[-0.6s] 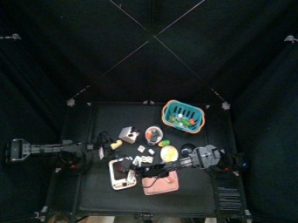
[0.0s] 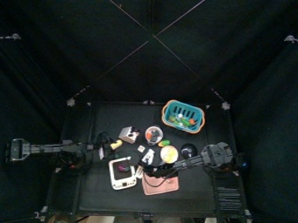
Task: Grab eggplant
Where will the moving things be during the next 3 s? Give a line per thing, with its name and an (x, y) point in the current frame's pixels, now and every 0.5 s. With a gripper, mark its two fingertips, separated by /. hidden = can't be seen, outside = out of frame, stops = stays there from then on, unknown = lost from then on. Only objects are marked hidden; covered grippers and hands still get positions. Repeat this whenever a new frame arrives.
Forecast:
left gripper: (115, 144)/(114, 155) (116, 144)/(114, 155) (117, 144)/(115, 156) (117, 151)/(117, 161) (120, 162)/(118, 172) (124, 164)/(120, 173) (127, 164)/(122, 174)
right gripper: (135, 167)/(139, 159) (139, 166)/(144, 157) (143, 165)/(148, 156) (147, 165)/(153, 155) (157, 166)/(164, 156) (163, 165)/(169, 154) (162, 164)/(168, 153)

